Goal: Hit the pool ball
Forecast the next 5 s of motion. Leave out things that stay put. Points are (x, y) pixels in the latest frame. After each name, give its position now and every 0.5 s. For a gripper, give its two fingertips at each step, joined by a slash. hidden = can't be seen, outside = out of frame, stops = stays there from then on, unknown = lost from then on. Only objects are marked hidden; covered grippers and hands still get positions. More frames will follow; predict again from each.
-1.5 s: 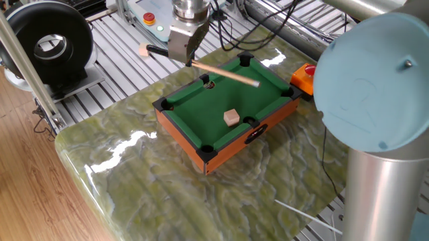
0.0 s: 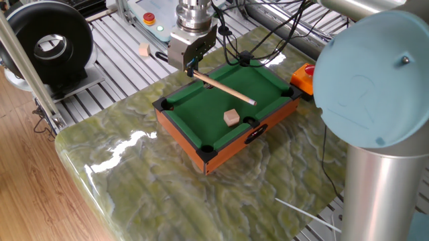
wooden cue stick with black handle: (205, 78) (195, 73) (187, 66) (186, 67) (187, 69) (188, 70) (188, 70) (189, 69) (188, 68) (201, 74) (216, 79)
gripper: (191, 73)/(193, 72) (180, 66)/(182, 65) (174, 60)/(175, 59) (172, 61)/(173, 60) (175, 63)/(176, 62) (175, 64)/(176, 63) (176, 65)/(177, 63) (178, 64)/(179, 63) (174, 63)/(176, 62) (192, 70)/(193, 68) (204, 75)/(205, 74)

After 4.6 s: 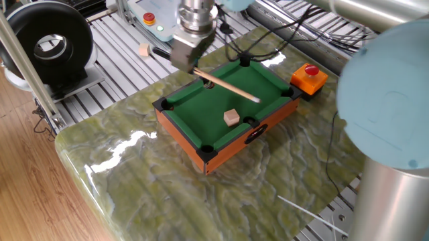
wooden cue stick with black handle: (205, 75) (219, 80) (215, 82) (217, 84) (221, 87) stops
gripper: (192, 70)/(194, 69) (204, 75)/(205, 74) (200, 78)/(201, 76) (203, 82)/(204, 81) (204, 83)/(205, 82) (208, 85)/(209, 84) (203, 87)/(204, 86) (206, 86)/(207, 85) (202, 89)/(209, 80) (197, 93)/(209, 74) (206, 87)/(215, 72)

